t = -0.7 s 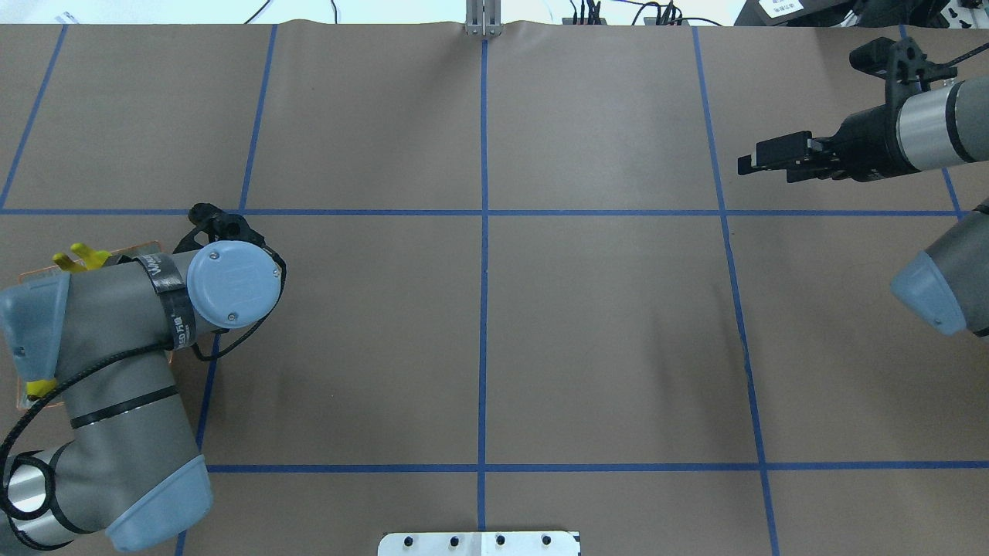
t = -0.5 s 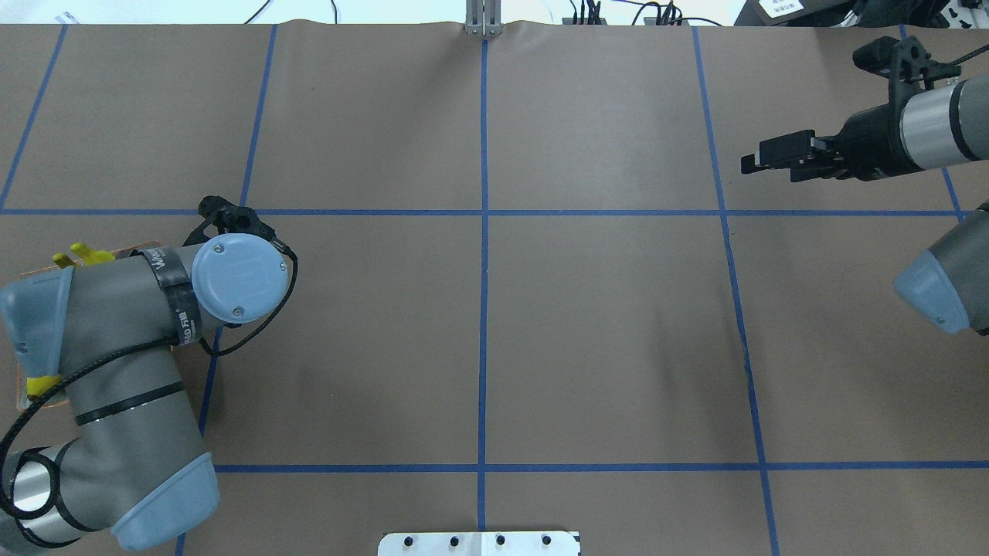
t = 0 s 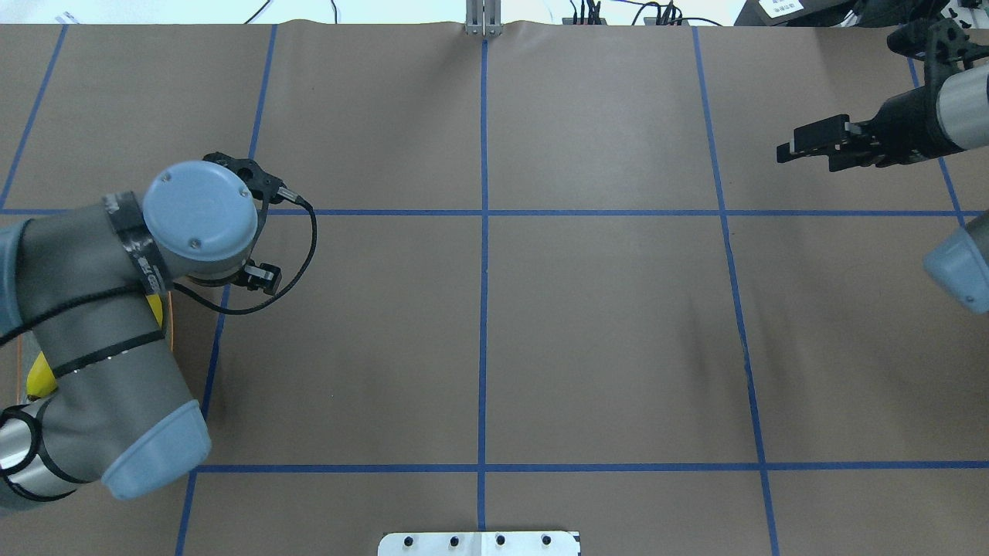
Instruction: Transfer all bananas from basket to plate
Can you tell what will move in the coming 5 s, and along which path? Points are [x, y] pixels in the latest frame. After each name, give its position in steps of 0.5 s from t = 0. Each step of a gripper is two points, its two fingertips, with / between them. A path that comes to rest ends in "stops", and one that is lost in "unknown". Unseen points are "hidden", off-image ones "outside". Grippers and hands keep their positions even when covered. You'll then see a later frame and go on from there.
robot's left gripper: [184, 254]/[252, 279] [154, 198]/[225, 214] [48, 149]/[117, 168] outside/[28, 153] outside outside outside outside outside outside outside
robot's right gripper: [794, 153]/[844, 159] [881, 149]/[937, 142] [968, 166]/outside outside outside outside outside outside stops

